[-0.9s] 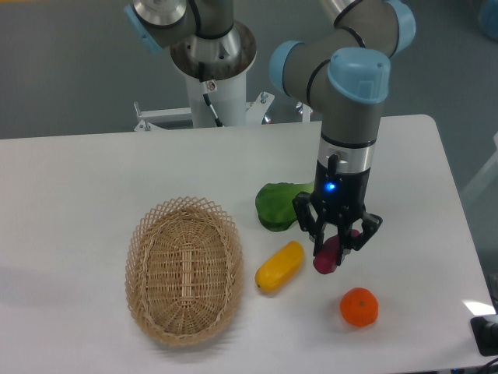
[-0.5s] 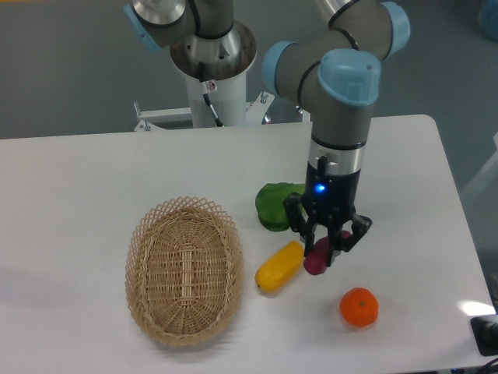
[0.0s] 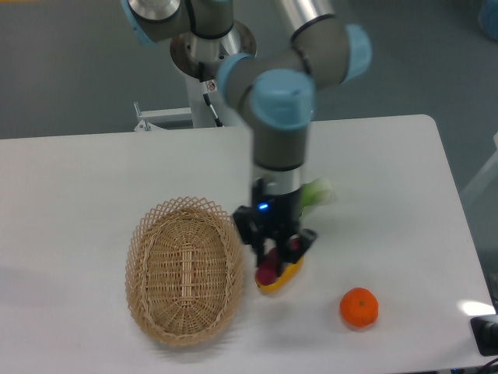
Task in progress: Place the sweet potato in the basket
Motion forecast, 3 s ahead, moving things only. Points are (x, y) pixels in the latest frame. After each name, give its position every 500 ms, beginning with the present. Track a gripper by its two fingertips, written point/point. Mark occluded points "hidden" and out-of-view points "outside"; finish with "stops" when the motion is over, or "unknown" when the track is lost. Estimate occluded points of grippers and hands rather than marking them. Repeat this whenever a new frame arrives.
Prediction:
purple sweet potato: (278, 262) (217, 264) (201, 269) (194, 273) (194, 279) (198, 287) (200, 289)
gripper: (276, 272)/(260, 265) (215, 273)/(201, 266) (197, 279)/(185, 271) (188, 285)/(175, 275) (196, 290)/(165, 267) (208, 292)/(173, 270) (275, 276)/(232, 260)

